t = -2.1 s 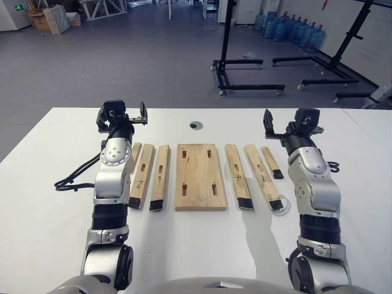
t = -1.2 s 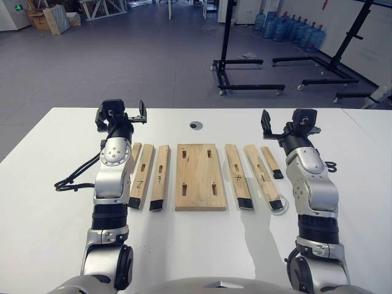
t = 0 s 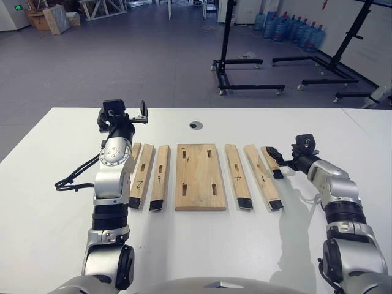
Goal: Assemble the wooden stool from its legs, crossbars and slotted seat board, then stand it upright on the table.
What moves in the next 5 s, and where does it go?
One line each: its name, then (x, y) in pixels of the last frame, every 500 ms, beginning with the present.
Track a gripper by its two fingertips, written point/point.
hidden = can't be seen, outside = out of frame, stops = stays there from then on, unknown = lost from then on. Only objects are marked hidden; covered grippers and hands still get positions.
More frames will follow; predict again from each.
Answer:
short wooden crossbar: (272, 162) (272, 162) (266, 156) (236, 130) (206, 111) (183, 120) (182, 121) (181, 121) (161, 120) (120, 125) (121, 148)
left gripper: (104, 105)/(143, 100) (104, 106)/(143, 102) (112, 105)/(148, 102) (151, 98)/(171, 95) (182, 93)/(190, 91) (183, 98)/(191, 96) (179, 100)/(187, 98) (175, 103)/(182, 101) (154, 104)/(160, 103) (110, 109)/(117, 107) (111, 135)/(117, 133)
right gripper: (267, 148)/(298, 144) (268, 156)/(289, 153) (263, 159)/(276, 155) (234, 135)/(244, 130) (206, 119)/(214, 111) (186, 130)/(194, 121) (184, 132)/(192, 123) (184, 131)/(192, 123) (199, 136)/(210, 125) (229, 144)/(248, 131) (229, 137)/(252, 132)

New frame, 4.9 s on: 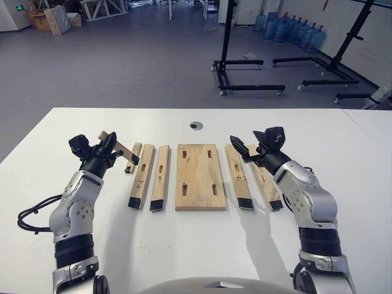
short wooden crossbar: (119, 148) (128, 150) (129, 151) (130, 152) (131, 153) (133, 154) (136, 154) stops
left gripper: (108, 135)/(115, 132) (119, 136)/(125, 134) (121, 137)/(127, 136) (124, 138)/(129, 137) (126, 140)/(132, 138) (126, 137)/(136, 137) (125, 134)/(139, 135) (128, 98)/(146, 102) (135, 113)/(151, 116) (84, 23)/(109, 24) (105, 124)/(117, 129)
right gripper: (231, 136)/(254, 131) (224, 140)/(246, 135) (222, 141)/(244, 136) (220, 142)/(242, 136) (219, 143)/(240, 137) (218, 143)/(239, 138) (217, 144)/(239, 138) (215, 144)/(237, 138) (215, 144)/(237, 138) (220, 138)/(242, 133) (273, 145)/(302, 142)

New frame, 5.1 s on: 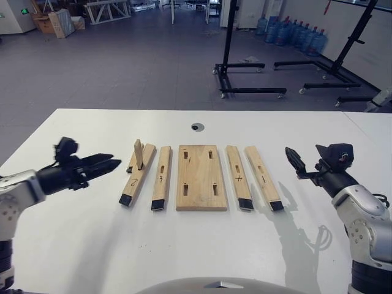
short wooden crossbar: (138, 154) (137, 154) (137, 154) (137, 154) (137, 154) (137, 153) (123, 92) (134, 68) (152, 63) (170, 76) (175, 80)
wooden leg marked 2: (138, 175) (137, 175) (136, 175) (136, 175) (136, 175) (138, 174) (132, 117) (160, 91) (194, 83) (208, 99) (212, 104)
left gripper: (113, 156)/(121, 161) (121, 167)/(137, 174) (125, 176)/(147, 184) (125, 180)/(148, 187) (127, 180)/(142, 184) (127, 179)/(141, 183) (121, 126)/(136, 128) (145, 112)/(157, 112) (173, 115)/(182, 114) (186, 128)/(195, 128) (188, 131)/(198, 132)
right gripper: (286, 148)/(316, 145) (269, 146)/(297, 143) (256, 144)/(283, 140) (249, 140)/(274, 136) (245, 141)/(270, 136) (241, 141)/(266, 136) (242, 138)/(267, 133) (242, 109)/(251, 110) (239, 76)/(232, 85) (226, 54)/(218, 74) (222, 48)/(216, 66)

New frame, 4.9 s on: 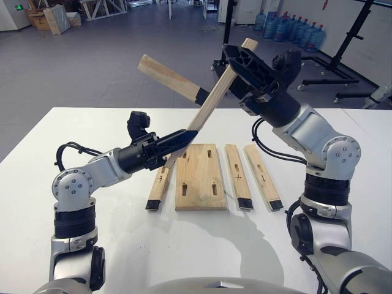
short wooden crossbar: (174, 80) (177, 81) (184, 80) (220, 84) (226, 87) (214, 103) (201, 123) (197, 129) (194, 133) (195, 135) (193, 136)
wooden leg marked 2: (211, 104) (215, 105) (223, 104) (257, 98) (255, 101) (241, 113) (229, 127) (226, 131) (224, 135) (222, 138) (220, 139)
slotted wooden seat board: (200, 177) (200, 177) (200, 177) (200, 177) (200, 177) (200, 177) (199, 178) (196, 180) (191, 183) (184, 188) (182, 189)
left gripper: (188, 130)/(198, 132) (190, 132)/(200, 134) (193, 132)/(203, 137) (168, 128)/(183, 129) (162, 155)/(180, 158) (159, 161)/(179, 166) (160, 164)/(180, 171) (162, 162)/(182, 169) (164, 161)/(184, 168) (167, 161)/(186, 167) (168, 160)/(188, 167)
right gripper: (224, 46)/(217, 66) (217, 56)/(213, 66) (222, 61)/(220, 66) (248, 71)/(253, 68) (245, 81)/(254, 75) (230, 98)/(237, 91) (214, 121)/(219, 109) (211, 127)/(215, 114) (209, 130)/(213, 118) (209, 129)/(213, 121) (207, 130)/(210, 123)

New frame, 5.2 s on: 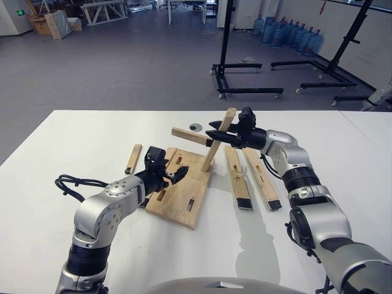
wooden leg marked 1: (263, 177) (263, 177) (263, 177) (263, 177) (261, 176) (292, 118) (246, 95) (178, 84) (173, 89) stops
left gripper: (168, 160)/(188, 167) (144, 129)/(164, 134) (119, 98)/(139, 101) (87, 88)/(103, 79) (89, 90)/(106, 82) (101, 78)/(117, 72) (138, 71)/(141, 62) (180, 65)/(168, 51) (187, 70)/(178, 55) (187, 66)/(181, 55) (183, 66)/(180, 57)
right gripper: (206, 132)/(209, 124) (237, 143)/(250, 132) (265, 155)/(288, 142) (252, 180)/(280, 178) (256, 186)/(275, 182) (288, 134)/(308, 133) (251, 122)/(267, 117) (195, 123)/(206, 111) (192, 126)/(203, 117) (190, 126)/(202, 117) (198, 123)/(206, 113)

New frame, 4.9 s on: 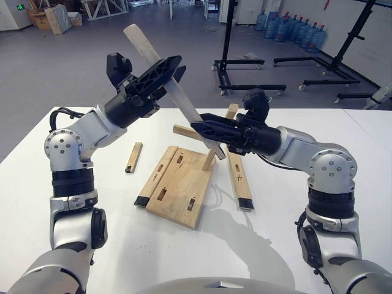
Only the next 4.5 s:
short wooden crossbar: (194, 135) (194, 135) (194, 135) (194, 135) (196, 134) (204, 134) stops
wooden leg marked 2: (220, 137) (220, 137) (220, 137) (220, 137) (222, 135) (228, 128) (226, 125) stops
slotted wooden seat board: (182, 187) (182, 187) (182, 187) (182, 187) (190, 188) (214, 188) (219, 185) stops
wooden leg marked 1: (175, 91) (168, 93) (103, 48) (101, 57) (104, 64) (113, 74) (139, 92) (160, 120) (166, 132) (173, 133)
left gripper: (186, 66)/(181, 56) (175, 68)/(173, 61) (111, 26)/(119, 26) (110, 39)/(117, 38) (113, 45)/(120, 45) (121, 56)/(129, 56) (147, 76)/(155, 78) (165, 104)/(170, 105) (169, 116)/(174, 117) (176, 117)/(182, 119)
right gripper: (190, 124)/(200, 115) (229, 123)/(227, 107) (183, 198)/(191, 162) (172, 205)/(177, 170) (184, 211)/(183, 176) (225, 211)/(215, 177) (233, 194)/(226, 161) (219, 153)/(231, 119) (215, 155)/(228, 122) (212, 158)/(225, 125)

